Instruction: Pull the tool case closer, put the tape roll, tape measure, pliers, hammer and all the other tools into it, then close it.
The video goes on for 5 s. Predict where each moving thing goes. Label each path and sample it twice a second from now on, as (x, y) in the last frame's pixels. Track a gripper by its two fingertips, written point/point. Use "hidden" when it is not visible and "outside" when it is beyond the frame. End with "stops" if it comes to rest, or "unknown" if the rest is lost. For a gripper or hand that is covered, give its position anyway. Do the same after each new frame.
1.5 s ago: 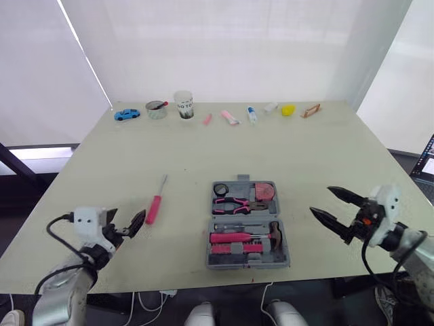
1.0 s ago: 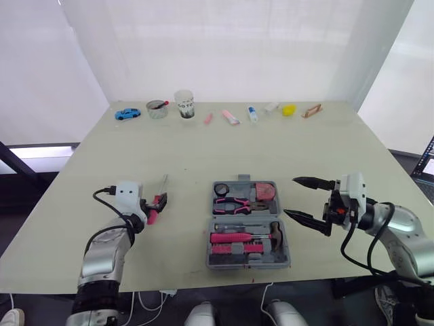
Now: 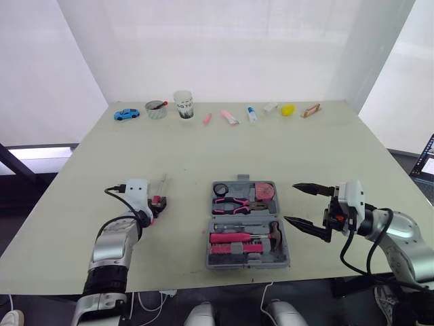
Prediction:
pink-handled screwdriver: (157, 201) (158, 196) (159, 192) (164, 193) (189, 216) (214, 239) (234, 255) (242, 257) stops
left gripper: (152, 202)/(163, 200) (155, 196)/(165, 196) (157, 190)/(166, 193) (164, 190)/(172, 194) (190, 211)/(196, 219) (216, 233)/(220, 243) (235, 248)/(238, 260) (243, 252)/(246, 262) (248, 251)/(250, 265) (248, 240)/(249, 262) (248, 218)/(249, 243)
right gripper: (292, 185)/(283, 217) (291, 186)/(284, 217) (290, 186)/(284, 218) (292, 188)/(287, 220) (302, 198)/(299, 230) (313, 207)/(311, 240) (318, 213)/(316, 247) (317, 216)/(314, 249) (317, 219)/(313, 252) stops

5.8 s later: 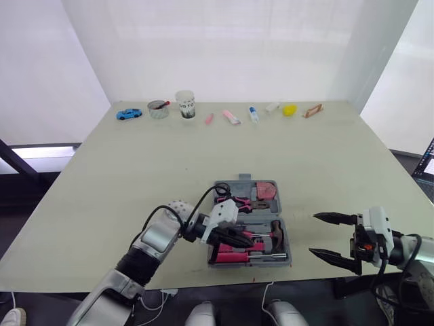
left gripper: (252, 241)/(254, 245) (251, 250)/(251, 254) (252, 250)/(253, 253) (255, 247)/(255, 250) (205, 233)/(215, 241) (155, 219)/(174, 232) (141, 219)/(162, 231) (158, 216)/(169, 223) (188, 216)/(188, 218) (201, 219)/(201, 222) (206, 218)/(206, 220)
right gripper: (313, 215)/(309, 249) (313, 215)/(309, 248) (313, 212)/(308, 243) (313, 208)/(307, 238) (333, 212)/(319, 234) (353, 217)/(332, 231) (363, 221)/(341, 234) (339, 216)/(328, 224) (301, 212)/(301, 215) (282, 216)/(283, 218) (276, 215)/(277, 217)

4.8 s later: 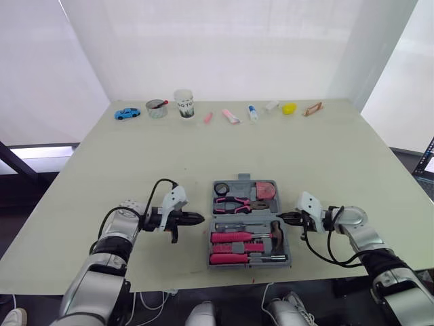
pink-handled screwdriver: (245, 258) (245, 258) (245, 258) (245, 259) (245, 266) (245, 269) (245, 270) stops
grey tool case: (248, 224) (248, 224) (248, 224) (248, 225) (248, 231) (248, 232) stops
left gripper: (205, 218)/(205, 220) (209, 217)/(209, 219) (213, 217)/(213, 219) (216, 217)/(216, 219) (216, 222)/(216, 224) (216, 224)/(216, 226) (216, 225)/(216, 227) (216, 227)/(216, 229) (213, 227)/(213, 229) (205, 222)/(205, 225) (211, 232)/(211, 235)
right gripper: (276, 215)/(277, 217) (276, 215)/(277, 217) (276, 215)/(277, 217) (276, 216)/(277, 218) (277, 221)/(278, 223) (279, 222)/(279, 224) (281, 222)/(281, 224) (282, 221)/(282, 223) (285, 212)/(285, 214) (292, 199)/(284, 209) (284, 196)/(277, 205)

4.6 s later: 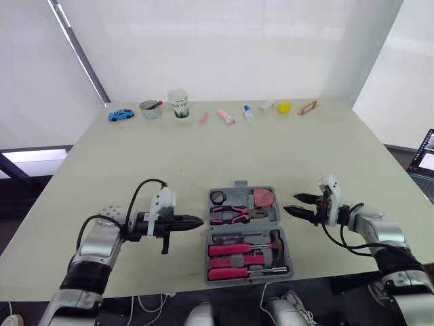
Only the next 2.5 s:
left gripper: (203, 221)/(203, 223) (213, 235)/(213, 238) (223, 250)/(223, 253) (231, 261)/(231, 265) stops
right gripper: (294, 196)/(283, 208) (282, 197)/(275, 205) (269, 197)/(267, 202) (260, 196)/(261, 199) (260, 193)/(261, 196) (260, 192)/(261, 194)

